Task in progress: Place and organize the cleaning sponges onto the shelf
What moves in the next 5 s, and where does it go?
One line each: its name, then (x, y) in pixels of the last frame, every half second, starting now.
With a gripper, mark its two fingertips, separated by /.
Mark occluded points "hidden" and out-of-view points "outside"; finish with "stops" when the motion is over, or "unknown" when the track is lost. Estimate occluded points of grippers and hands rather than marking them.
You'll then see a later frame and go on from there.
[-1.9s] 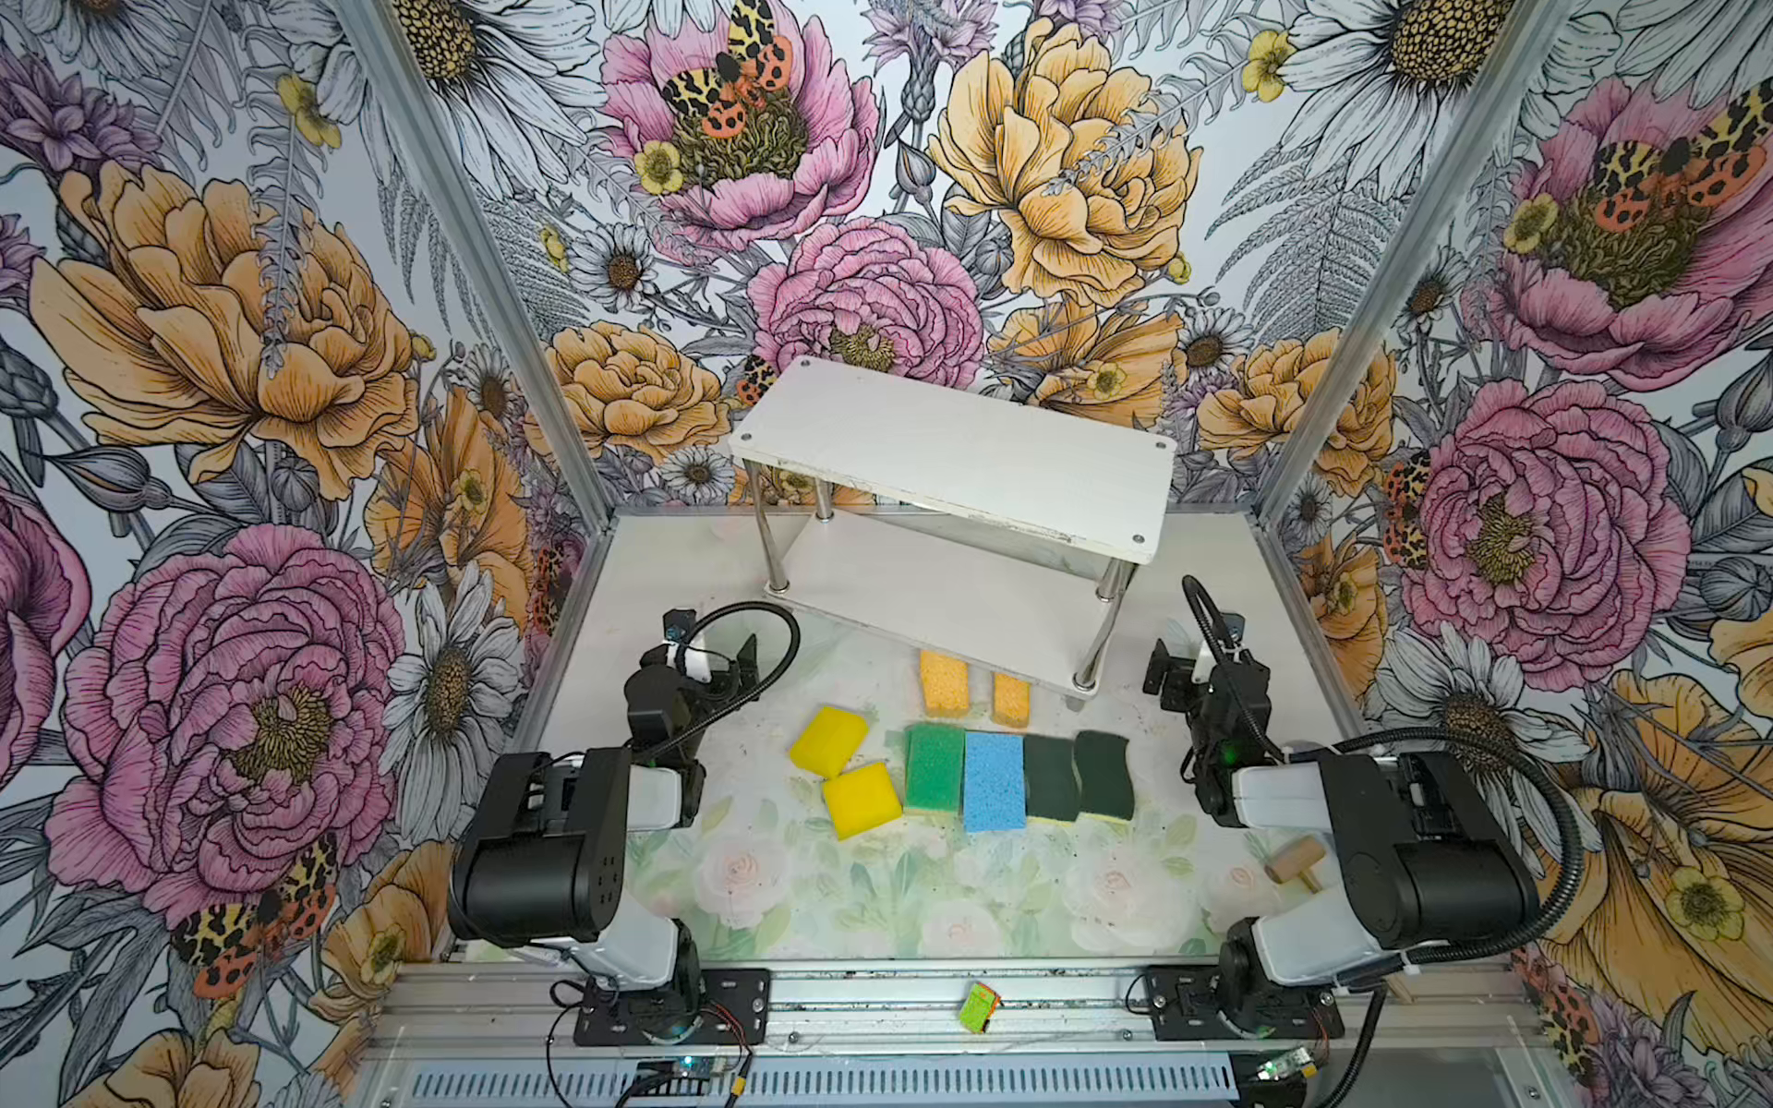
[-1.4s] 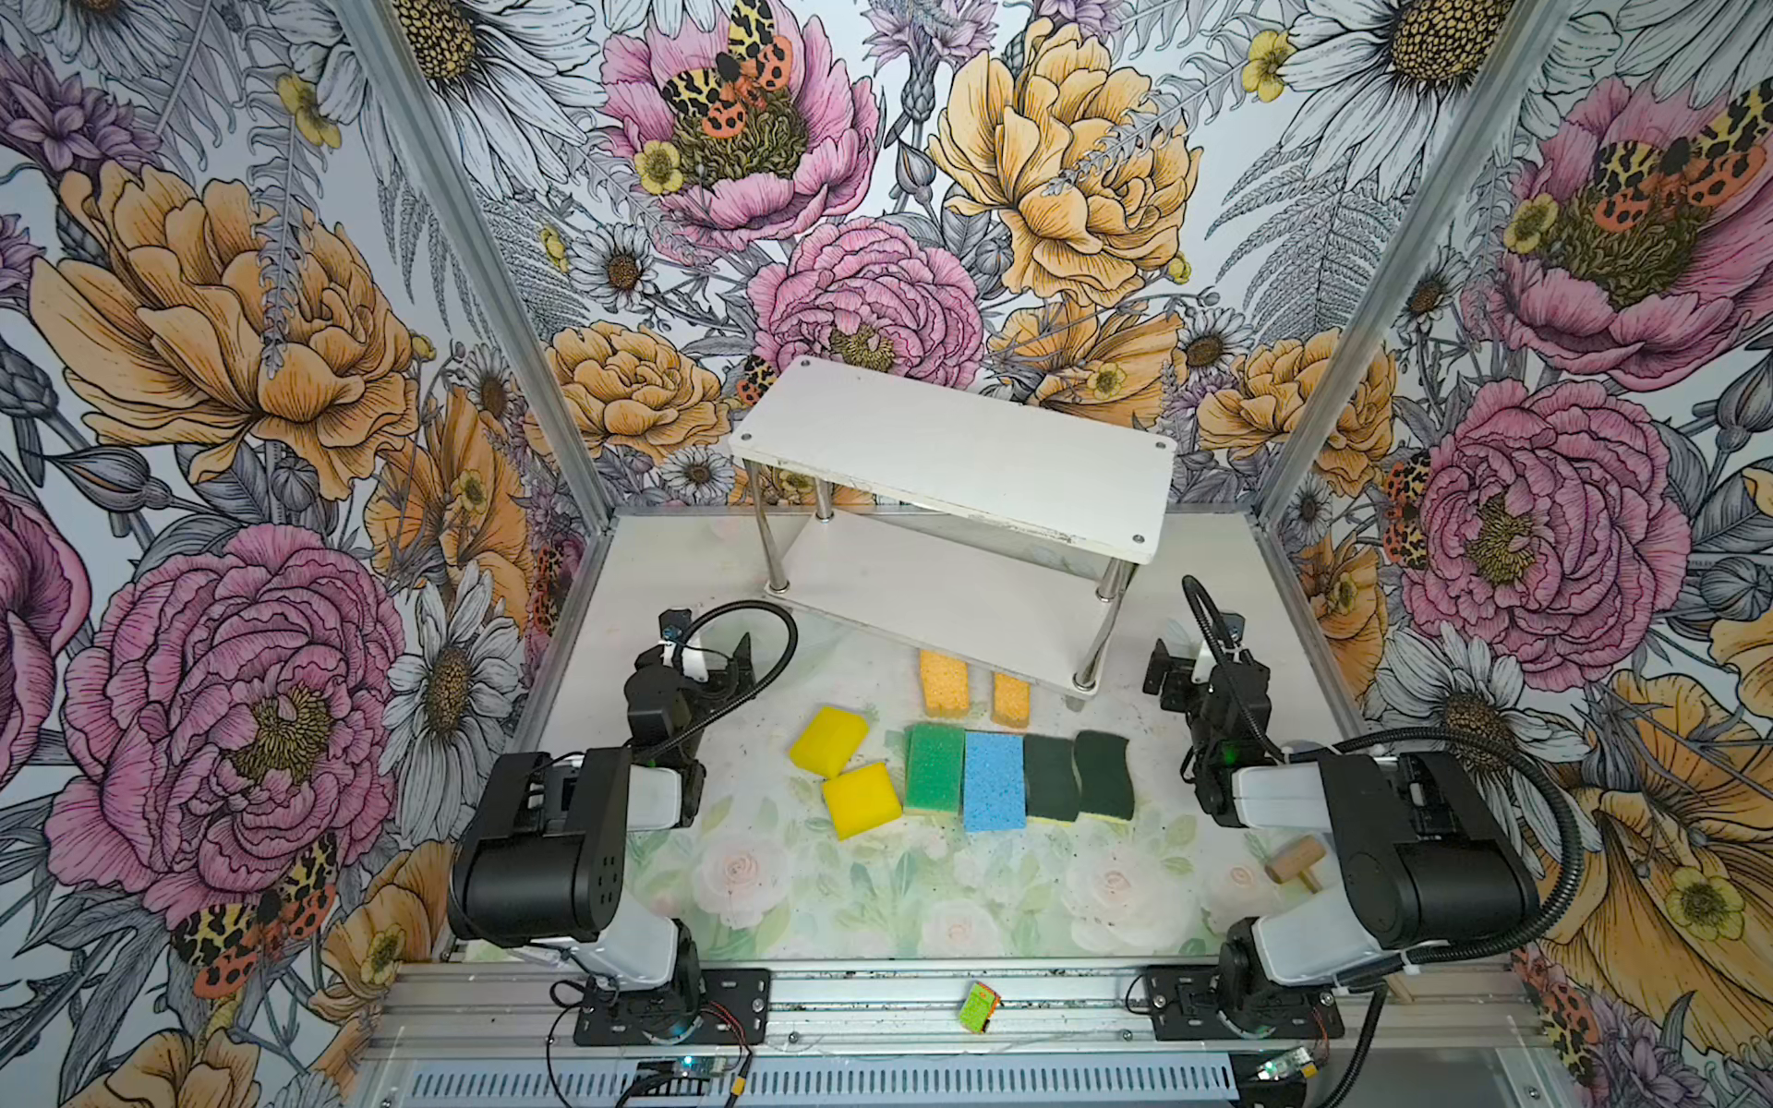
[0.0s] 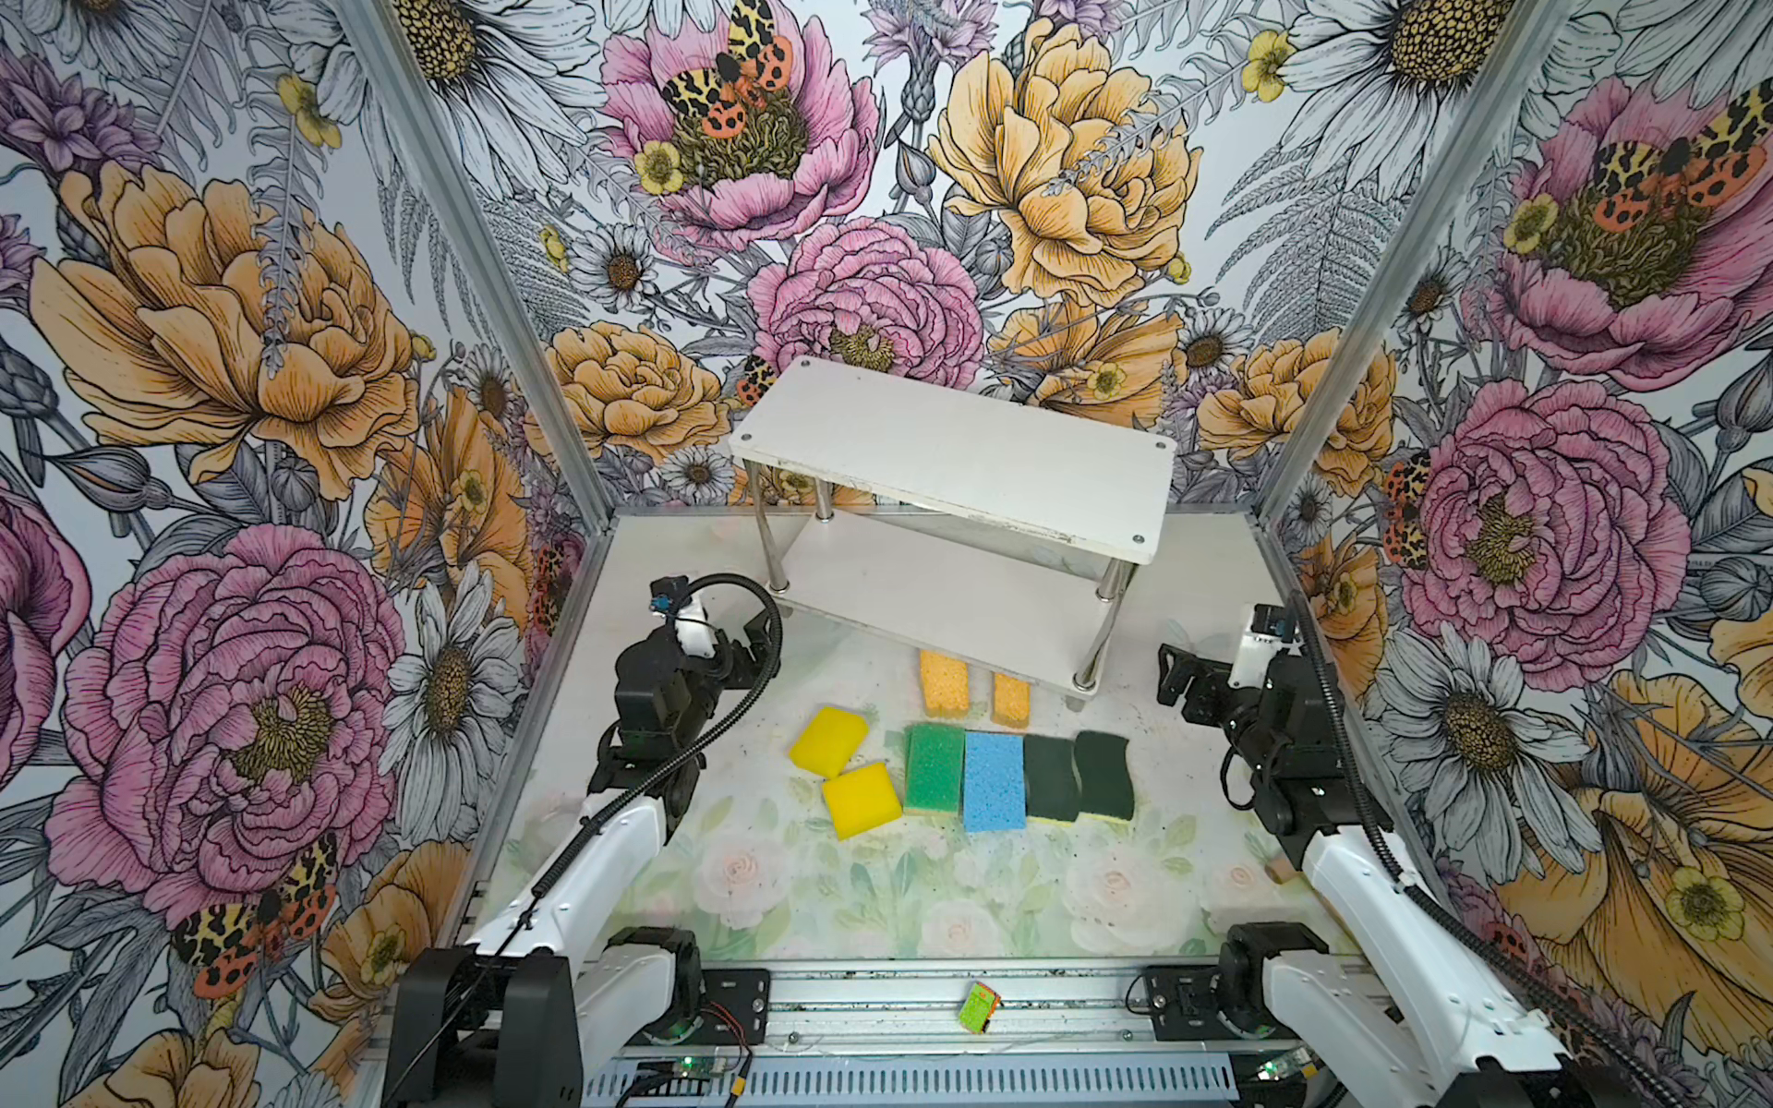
left gripper: (718, 615)/(767, 615) (770, 665)/(817, 668) (773, 668)/(820, 670) (793, 683)/(841, 691) (821, 701)/(858, 721) (824, 702)/(856, 728) (827, 703)/(854, 734) (834, 702)/(859, 736) (842, 700)/(867, 735) (846, 698)/(871, 734) (827, 700)/(859, 726)
right gripper: (1163, 648)/(1169, 692) (1119, 690)/(1136, 737) (1116, 690)/(1133, 737) (1104, 696)/(1127, 744) (1097, 702)/(1125, 752) stops

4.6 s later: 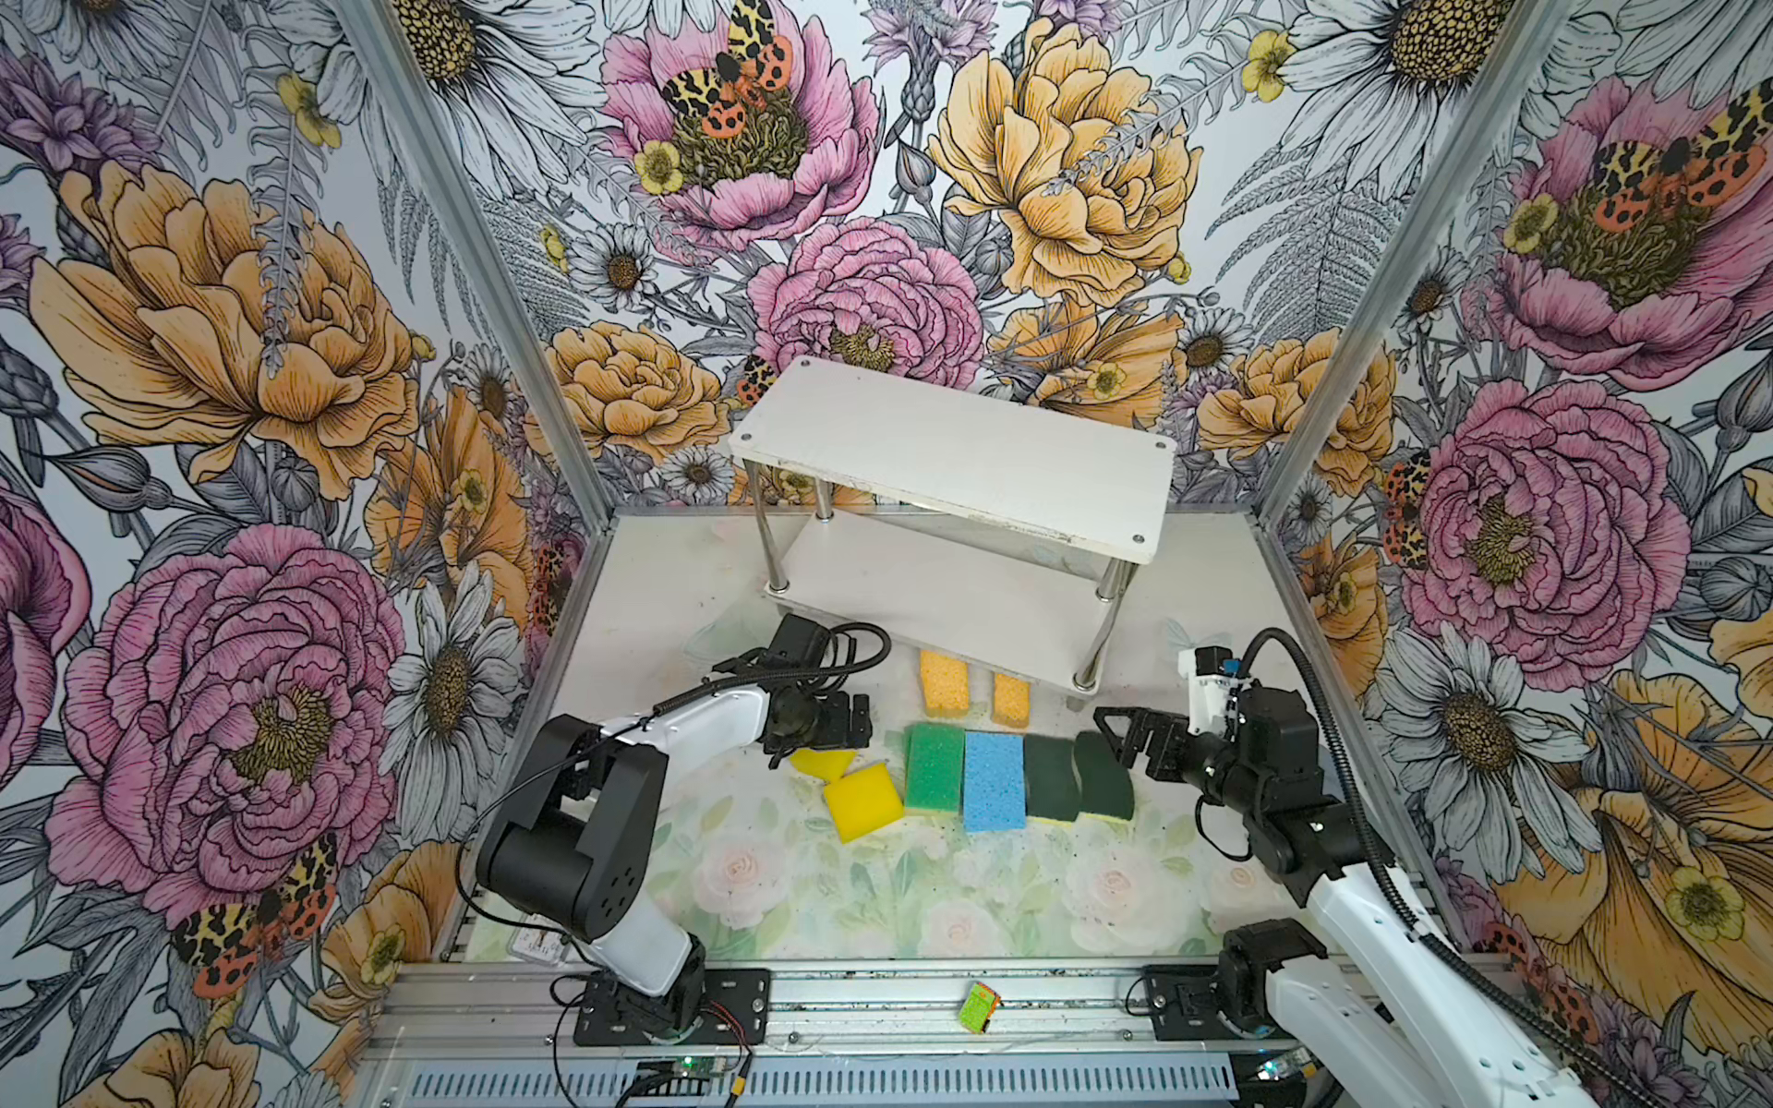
yellow sponge: (826, 748) (819, 750) (812, 753) hidden hidden hidden hidden hidden hidden hidden (906, 652)
left gripper: (845, 698)/(870, 734) (822, 700)/(856, 724) (799, 703)/(842, 713) (791, 712)/(841, 716) (794, 726)/(849, 727) (797, 740)/(857, 737) (796, 747)/(854, 744) (792, 753)/(851, 751) (792, 751)/(848, 748) (806, 701)/(859, 709) (877, 655)/(926, 668)

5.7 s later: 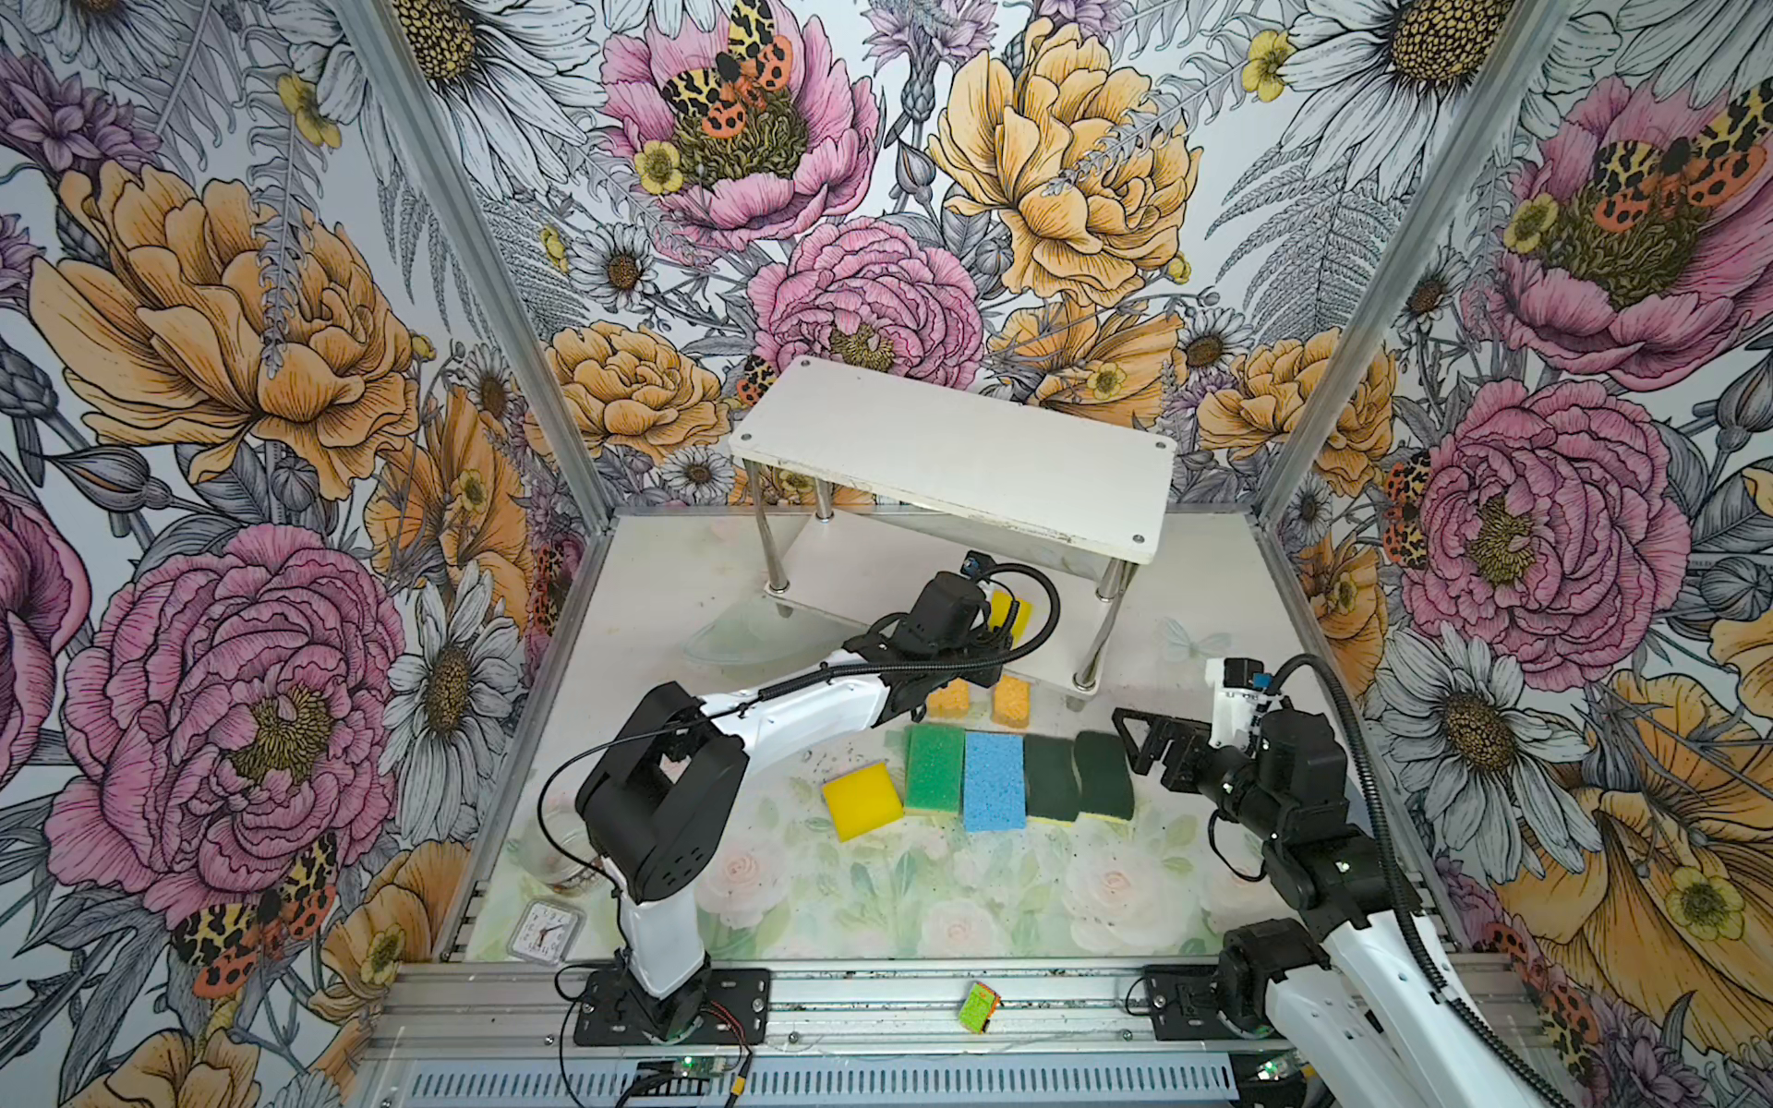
yellow sponge: (1003, 615) (1026, 616) (1039, 614) (1041, 607) (1039, 613) (1039, 618) stops
left gripper: (978, 612)/(1025, 629) (1000, 612)/(1048, 630) (1012, 611)/(1061, 628) (1014, 605)/(1064, 624) (1014, 610)/(1064, 629) (1014, 613)/(1064, 632) (1014, 615)/(1064, 634) (1010, 616)/(1066, 636) (1002, 617)/(1067, 636) (985, 614)/(1048, 634) (928, 663)/(983, 683)

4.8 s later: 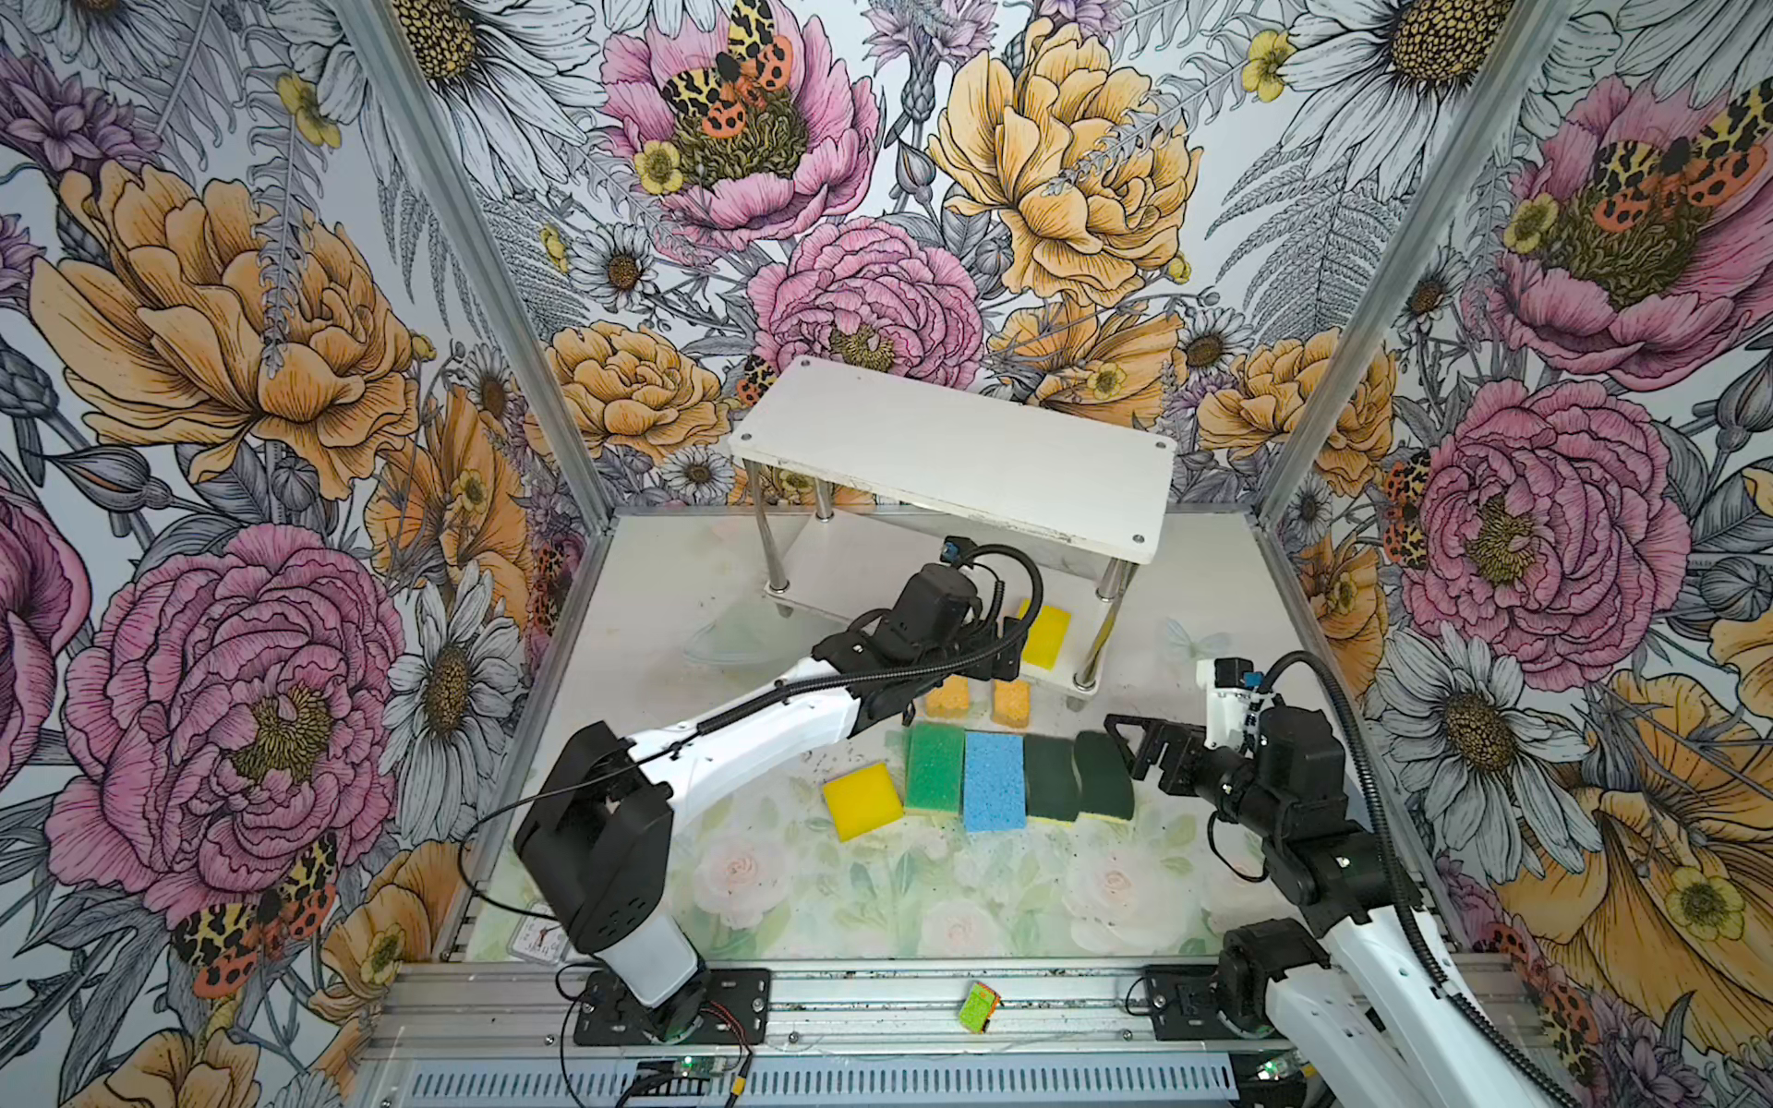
left gripper: (967, 612)/(1025, 634) (870, 740)/(920, 756) (862, 767)/(916, 776) (844, 786)/(904, 784) (835, 780)/(894, 772) (847, 758)/(903, 757) (861, 751)/(914, 761) (890, 774)/(935, 793) (858, 833)/(910, 821) (835, 848)/(887, 838) (826, 850)/(876, 845)

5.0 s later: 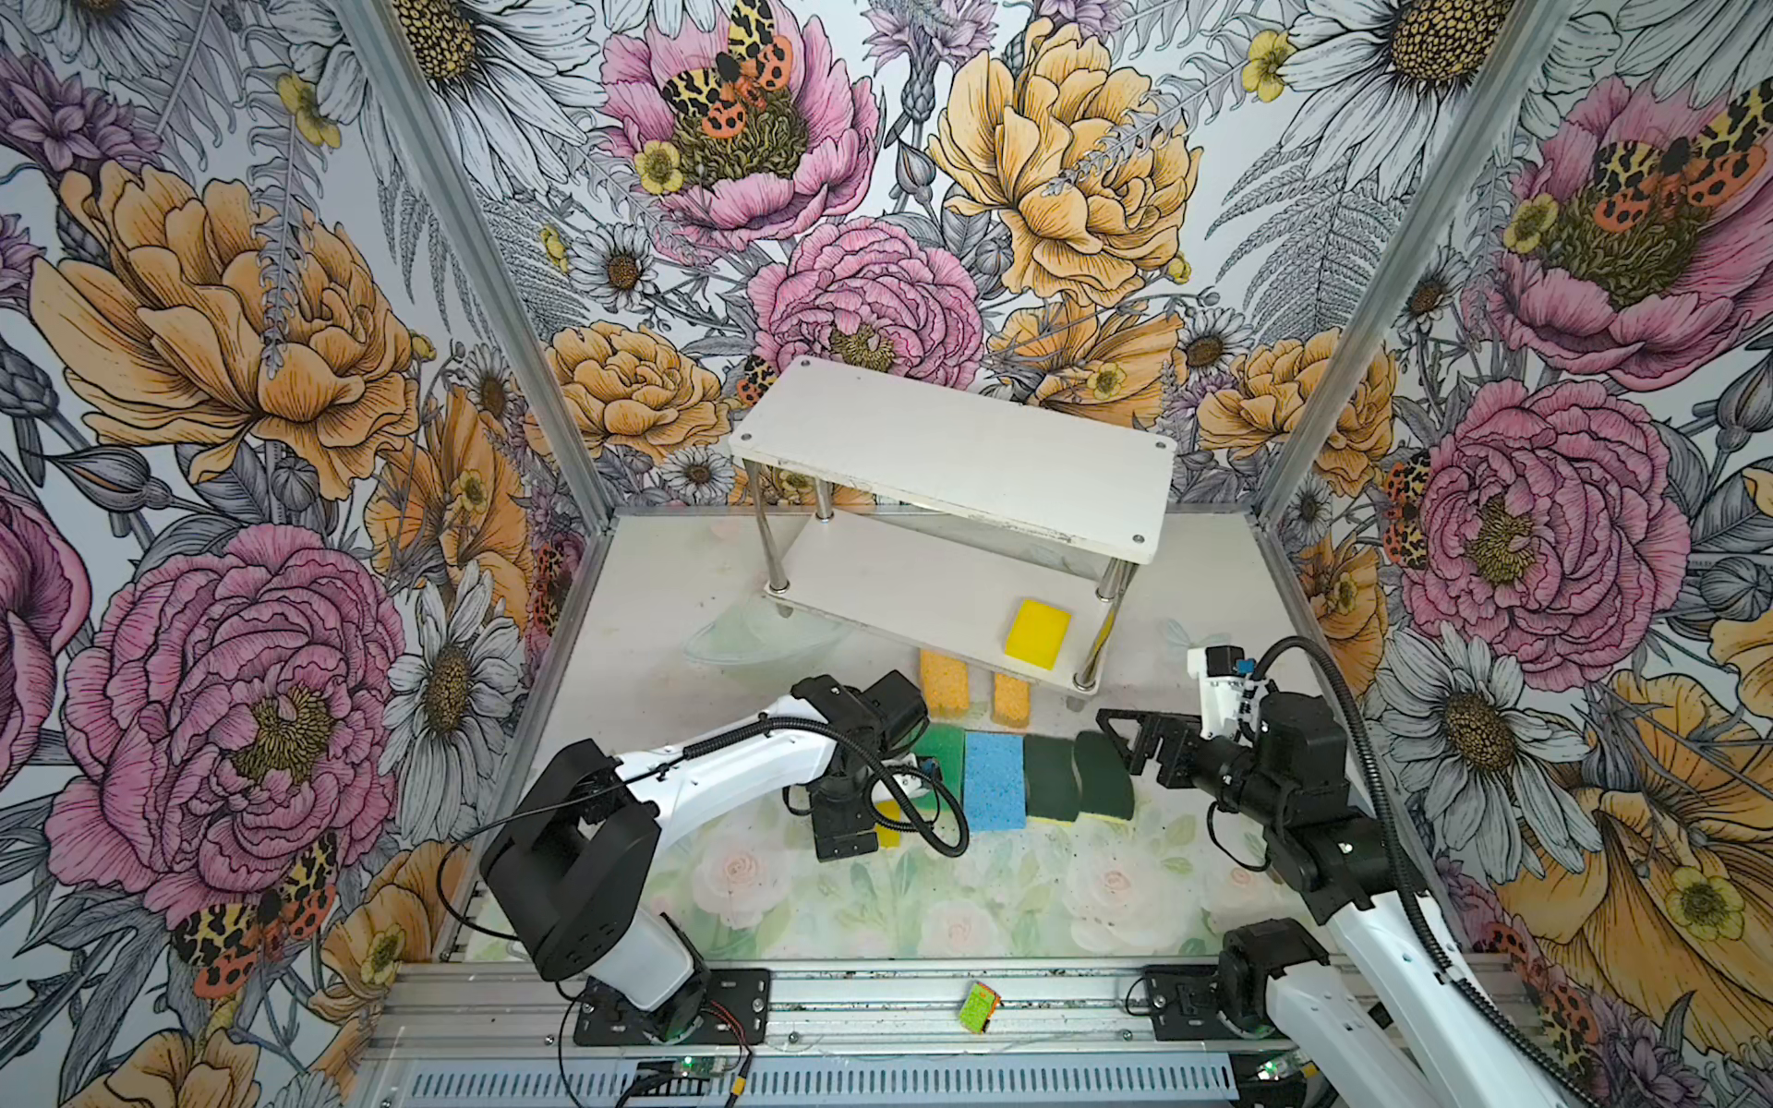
yellow sponge: (864, 817) (867, 815) (875, 811) (880, 807) (886, 800) (890, 793) (890, 772) (880, 755) (883, 738) (892, 726) hidden
left gripper: (826, 850)/(876, 845) (833, 853)/(883, 847) (838, 849)/(888, 847) (839, 844)/(889, 842) (841, 834)/(891, 830) (846, 822)/(896, 815) (843, 805)/(892, 793) (835, 798)/(878, 783) (838, 784)/(880, 768) (857, 756)/(899, 743) (904, 686)/(945, 693)

